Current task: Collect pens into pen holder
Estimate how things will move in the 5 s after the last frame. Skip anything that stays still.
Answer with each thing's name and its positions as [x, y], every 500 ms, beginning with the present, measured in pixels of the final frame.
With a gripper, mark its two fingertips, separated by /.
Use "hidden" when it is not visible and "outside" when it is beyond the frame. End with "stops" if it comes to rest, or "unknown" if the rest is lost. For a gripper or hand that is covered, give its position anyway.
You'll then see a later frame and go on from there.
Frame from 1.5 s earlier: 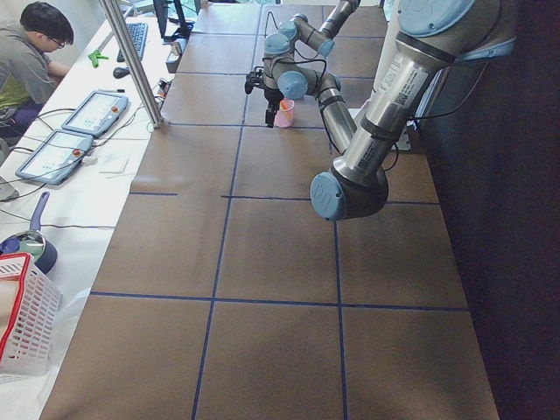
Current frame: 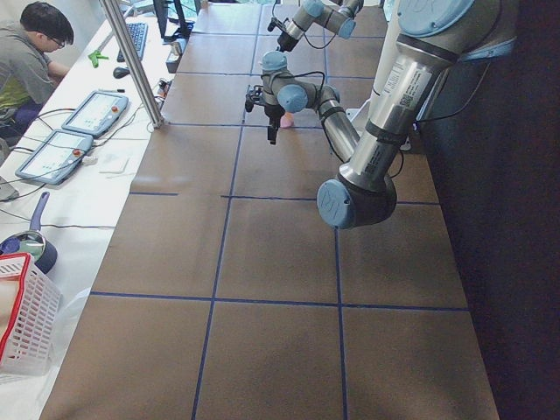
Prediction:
robot's left gripper: [274, 144]/[278, 128] [274, 147]/[278, 131] [273, 148]/[278, 133] [273, 148]/[277, 132] [273, 147]/[277, 132] [273, 146]/[277, 130] [273, 146]/[277, 130] [268, 148]/[273, 132] [257, 164]/[264, 148] [241, 205]/[252, 184] [242, 263]/[253, 235]
robot's right gripper: [265, 70]/[265, 68] [272, 77]/[272, 76] [274, 84]/[274, 82] [274, 88]/[274, 86] [276, 90]/[277, 85] [279, 89]/[281, 81] [281, 90]/[283, 80] [276, 75]/[276, 65] [270, 54]/[267, 45] [271, 28]/[265, 20] [281, 6]/outside

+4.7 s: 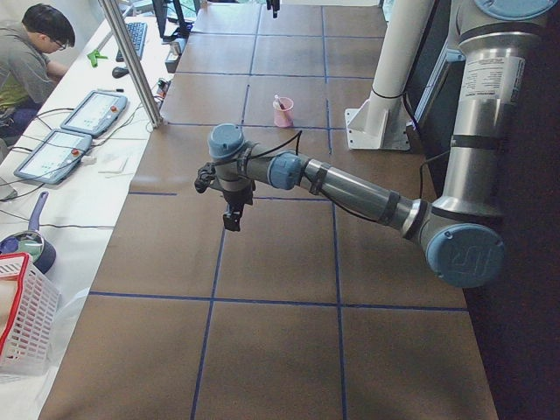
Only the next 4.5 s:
robot's left gripper: [239, 227]/[251, 203] [249, 277]/[258, 247] [265, 296]/[271, 264] [268, 302]/[273, 270] [268, 301]/[273, 269] [268, 302]/[273, 270] [268, 302]/[273, 270] [271, 304]/[275, 272] [273, 305]/[278, 273] [275, 305]/[280, 272]
robot's right gripper: [274, 18]/[268, 10] [285, 2]/outside [292, 1]/outside stops

